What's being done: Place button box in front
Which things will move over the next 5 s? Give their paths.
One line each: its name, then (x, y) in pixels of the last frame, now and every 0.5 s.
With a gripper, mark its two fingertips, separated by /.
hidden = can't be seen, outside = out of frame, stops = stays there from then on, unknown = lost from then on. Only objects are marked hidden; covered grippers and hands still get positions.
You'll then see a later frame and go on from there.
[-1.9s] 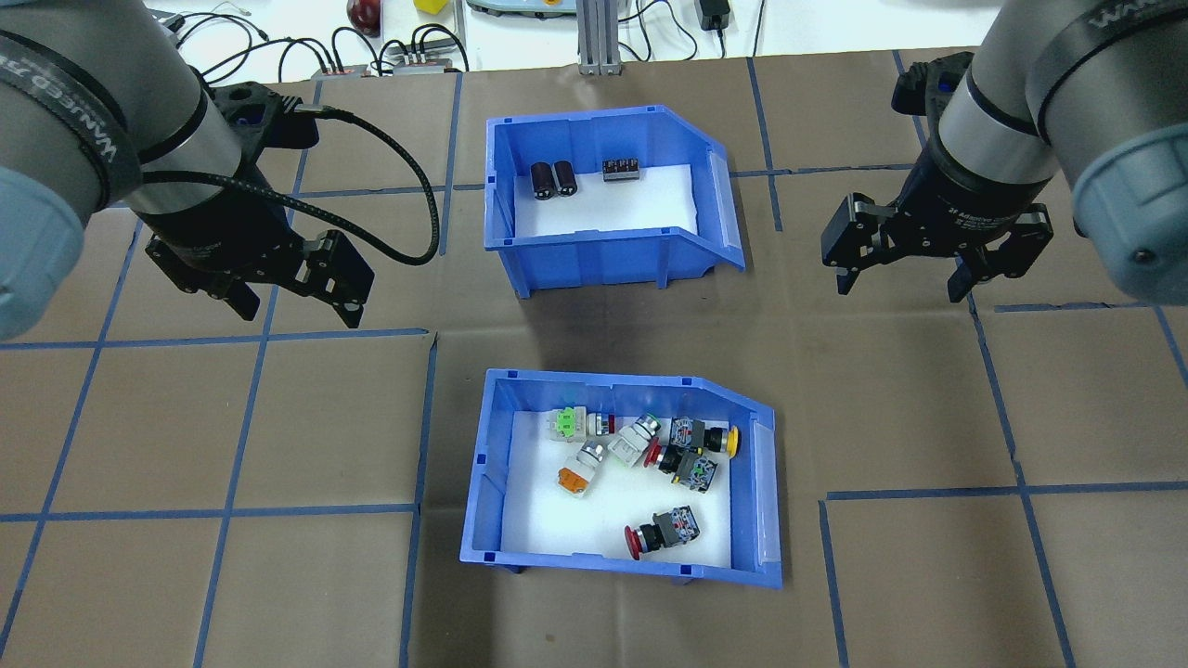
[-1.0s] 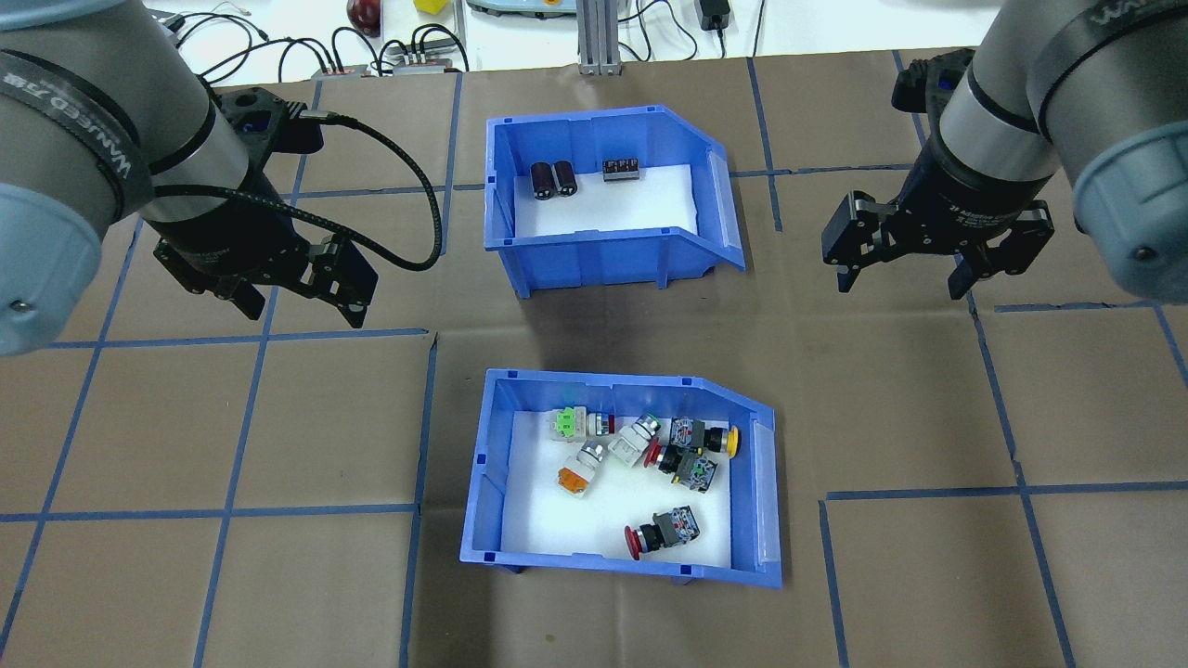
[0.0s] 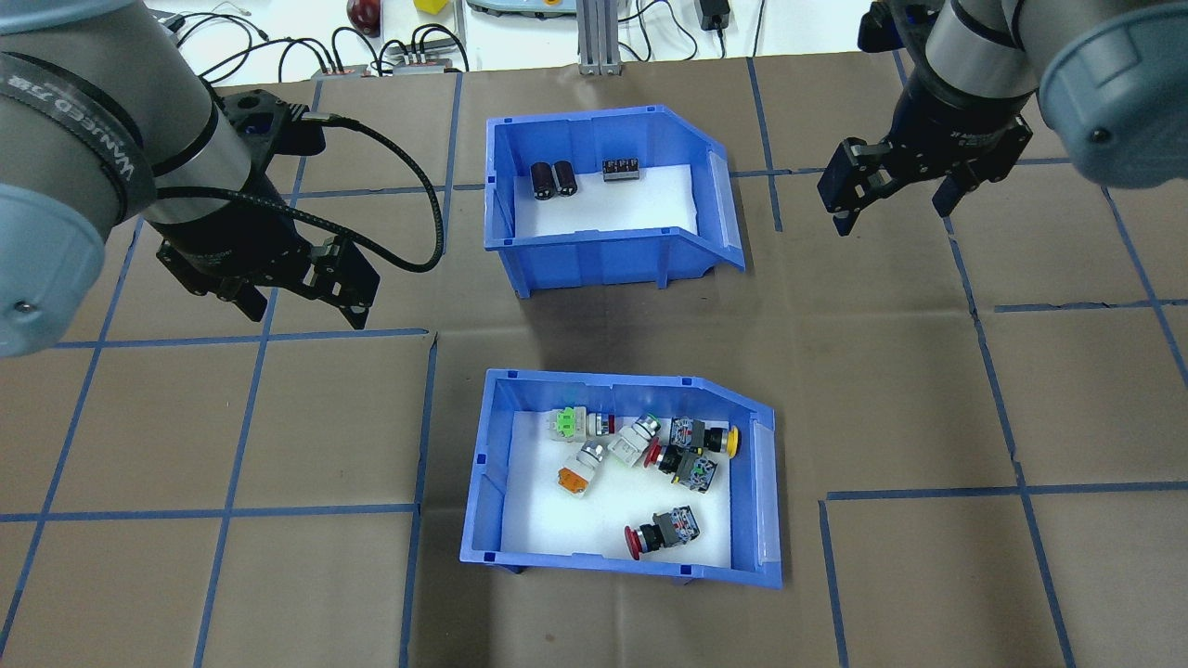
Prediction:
blue bin with black capacitors: (611, 200) (611, 200) (611, 200) (611, 200) (611, 200) (611, 200) (611, 200) (611, 200) (611, 198) (630, 161) (702, 109)
robot's left gripper: (264, 312)/(358, 320) (281, 349)/(375, 347) (327, 442)/(416, 400) (403, 552)/(458, 465) (464, 620)/(492, 515) (493, 634)/(501, 529) (524, 633)/(535, 532) (544, 619)/(556, 523) (555, 615)/(567, 523) (572, 611)/(582, 536) (586, 562)/(586, 561)
robot's right gripper: (843, 226)/(935, 209) (839, 196)/(908, 155) (804, 171)/(854, 121) (715, 172)/(742, 114) (629, 221)/(643, 160) (590, 250)/(596, 188) (582, 264)/(588, 203) (583, 274)/(586, 243) (589, 250)/(590, 241) (602, 215)/(603, 206) (682, 160)/(682, 151)

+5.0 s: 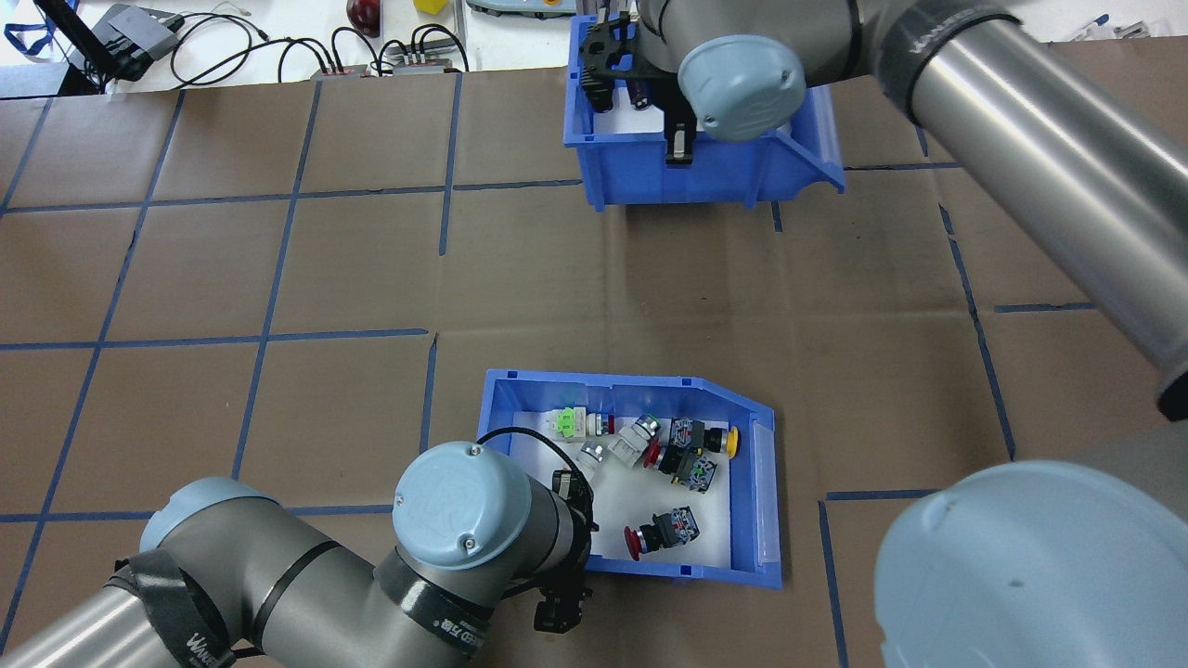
blue bin with push buttons: (622, 477) (610, 447) (565, 358) (561, 282) (601, 197) stops
blue bin with black capacitors: (702, 109) (818, 85) (911, 91) (983, 119) (1012, 161) (1012, 183) (1006, 194) (1003, 198) (997, 210) (981, 235) (942, 278)
robot's left gripper: (586, 562)/(586, 561) (562, 527)/(562, 527) (512, 439)/(512, 439) (522, 352)/(522, 352) (567, 262)/(567, 262) (587, 248)/(587, 247) (590, 272)/(582, 208) (583, 267)/(577, 202) (501, 279)/(531, 207) (338, 264)/(419, 205) (204, 280)/(305, 266)
robot's right gripper: (682, 160)/(682, 151) (807, 129)/(806, 120) (930, 123)/(926, 115) (1012, 153)/(1006, 145) (1035, 212)/(1030, 203) (1025, 240)/(1022, 231) (1014, 253)/(1011, 243) (1015, 254)/(1012, 244) (1011, 259)/(1008, 249) (991, 302)/(989, 291) (938, 350)/(936, 339)

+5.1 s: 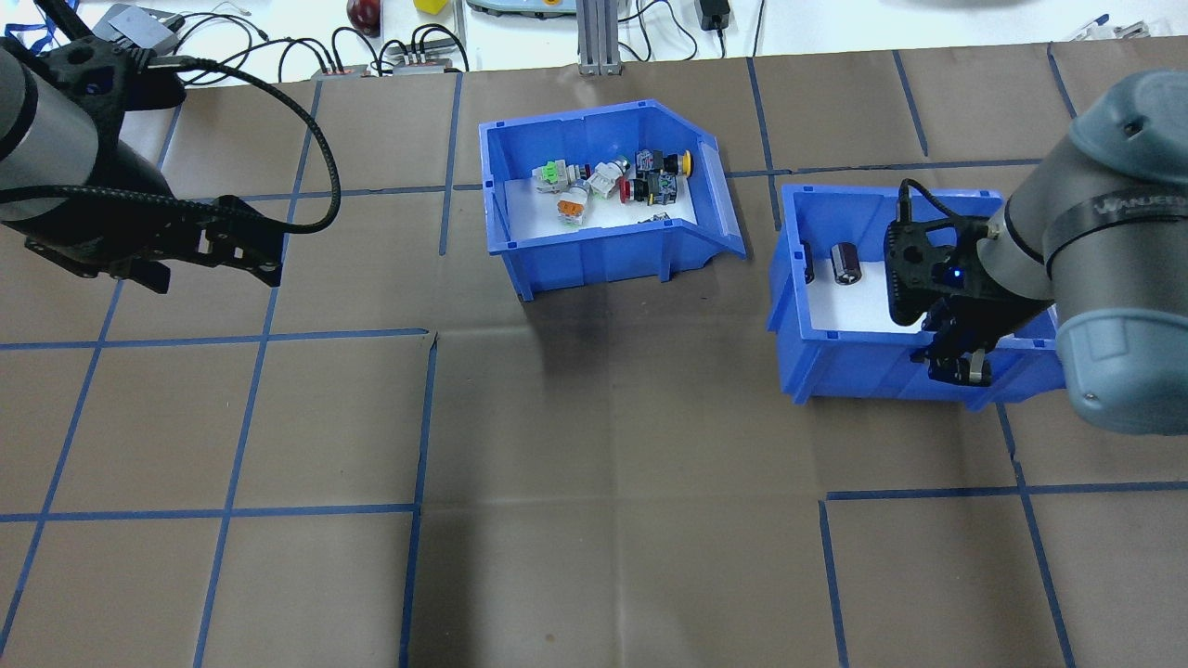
blue bin with black capacitors: (924, 291) (883, 340) (815, 366) (745, 382) (697, 399) (680, 409) stops
robot's left gripper: (170, 281)/(274, 276) (154, 295)/(258, 295) (178, 281)/(278, 285) (238, 273)/(334, 287) (250, 282)/(344, 295) (260, 301)/(354, 310) (262, 305)/(356, 314) (266, 309)/(359, 318) stops
robot's right gripper: (919, 365)/(917, 354) (881, 420)/(879, 409) (798, 451)/(797, 438) (714, 471)/(715, 458) (678, 492)/(678, 474) (659, 527)/(657, 442) (677, 489)/(677, 401) (742, 468)/(749, 372) (833, 378)/(876, 295) (857, 285)/(952, 249) (854, 245)/(957, 236)

